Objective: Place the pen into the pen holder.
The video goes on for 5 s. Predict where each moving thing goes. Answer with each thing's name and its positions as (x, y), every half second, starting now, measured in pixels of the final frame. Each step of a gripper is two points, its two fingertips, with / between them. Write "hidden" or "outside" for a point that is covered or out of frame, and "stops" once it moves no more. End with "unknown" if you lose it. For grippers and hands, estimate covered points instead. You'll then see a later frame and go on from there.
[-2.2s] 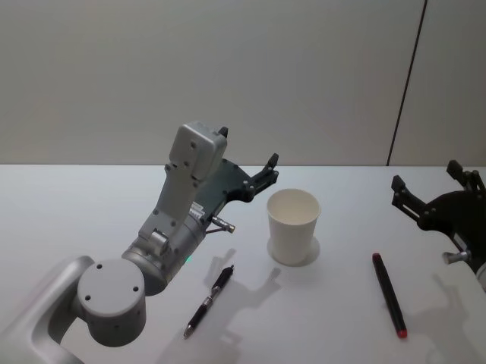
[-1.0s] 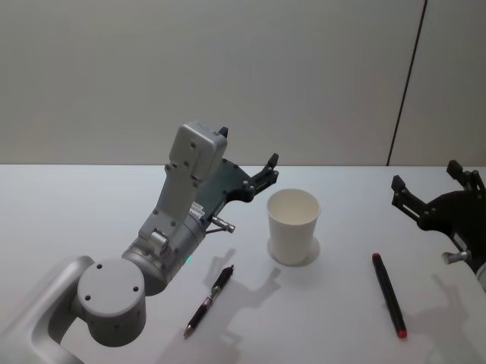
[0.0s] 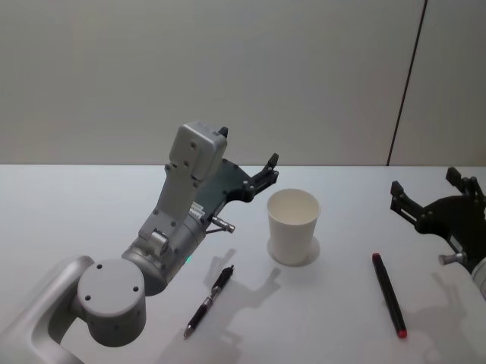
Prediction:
black marker with red ends: (390, 296) (390, 296) (390, 296) (390, 296) (390, 296) (390, 296) (390, 293) (390, 289) (390, 285) (390, 265) (389, 229)
right gripper: (395, 184)/(451, 169) (387, 200)/(441, 188) (379, 216)/(431, 206) (371, 230)/(422, 222) (366, 241)/(415, 234) (360, 252)/(408, 246) (361, 256)/(402, 251) (367, 255)/(396, 252) (373, 254)/(390, 252) (376, 234)/(389, 232) (376, 197)/(390, 195)

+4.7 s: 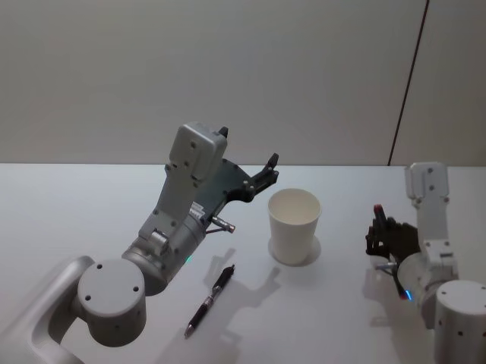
black marker with red ends: (390, 252) (389, 215) (375, 184) (359, 164) (341, 160) (327, 157) (316, 157) (307, 158) (297, 161) (292, 174) (288, 190)
right gripper: (377, 221)/(390, 218) (375, 181)/(390, 179) (360, 152)/(375, 149) (343, 132)/(358, 127) (323, 129)/(337, 124) (308, 126)/(323, 121) (298, 127)/(311, 121) (287, 128)/(301, 123) (279, 131)/(292, 125) (272, 135)/(290, 126) (265, 139)/(289, 127)

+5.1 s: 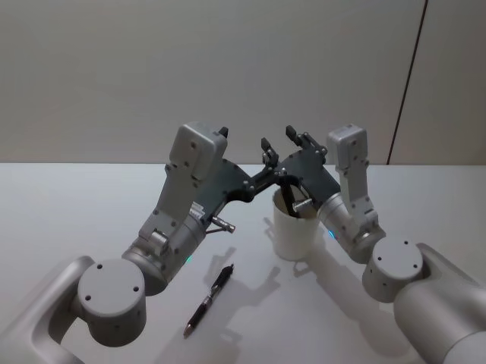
black marker with red ends: (287, 193) (289, 218) stops
left gripper: (225, 129)/(276, 155) (225, 129)/(276, 155) (225, 129)/(276, 155) (225, 129)/(276, 155) (225, 129)/(276, 155) (225, 129)/(276, 155) (225, 132)/(276, 159) (227, 140)/(276, 168) (228, 155)/(274, 181) (219, 176)/(265, 197) (208, 201)/(254, 219)
right gripper: (264, 140)/(289, 127) (259, 142)/(300, 123) (275, 135)/(320, 117) (313, 126)/(361, 115) (345, 137)/(396, 129) (378, 147)/(432, 143) (399, 154)/(455, 153) (402, 157)/(458, 155) stops

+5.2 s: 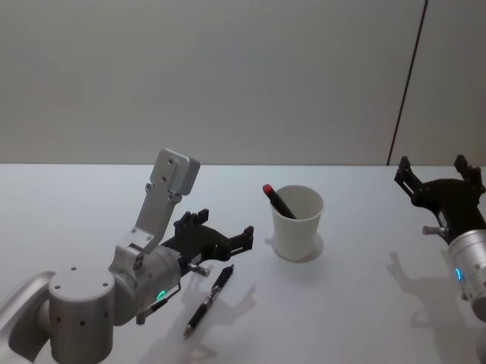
black and silver click pen: (209, 301) (209, 301) (209, 301) (209, 301) (209, 301) (209, 301) (207, 300) (205, 300) (201, 289) (192, 252) (185, 214)
left gripper: (205, 212)/(251, 228) (205, 235)/(250, 253) (204, 257)/(248, 276) (199, 271)/(241, 290) (194, 278)/(233, 296) (189, 285)/(226, 302) (192, 291)/(216, 302) (197, 297)/(206, 301) (193, 288)/(202, 291) (183, 254)/(193, 257) (176, 217)/(187, 221)

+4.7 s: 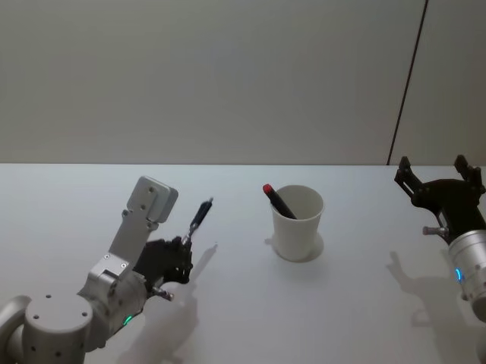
black and silver click pen: (188, 237) (184, 199) (197, 163) (225, 146) (240, 142) (254, 143) (275, 145) (286, 146) (293, 147) stops
left gripper: (179, 239)/(189, 242) (175, 202)/(186, 206) (187, 165)/(198, 169) (214, 148)/(225, 154) (229, 142)/(241, 150) (244, 143)/(255, 152) (264, 145)/(275, 155) (274, 145)/(285, 156) (283, 146)/(292, 157) stops
right gripper: (404, 158)/(460, 157) (404, 158)/(460, 157) (404, 158)/(460, 157) (404, 158)/(460, 157) (404, 158)/(460, 157) (404, 158)/(460, 157) (404, 158)/(460, 157) (403, 158)/(459, 157) (401, 158)/(456, 156) (383, 156)/(436, 151) (366, 154)/(414, 146)

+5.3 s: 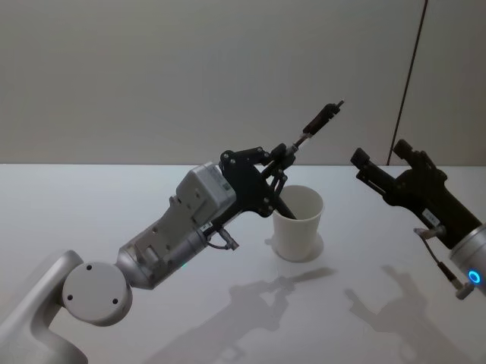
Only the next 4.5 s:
left gripper: (283, 146)/(293, 157) (283, 146)/(293, 157) (283, 146)/(293, 157) (283, 146)/(293, 157) (283, 146)/(293, 157) (283, 146)/(293, 157) (283, 146)/(293, 157) (283, 145)/(294, 158) (282, 142)/(297, 159) (279, 138)/(302, 162)
right gripper: (357, 153)/(399, 144) (347, 150)/(385, 141) (339, 141)/(372, 137) (327, 131)/(359, 133) (308, 125)/(342, 129) (294, 118)/(327, 123) (292, 109)/(320, 114) (297, 104)/(317, 107) (300, 103)/(315, 105) (303, 102)/(313, 102)

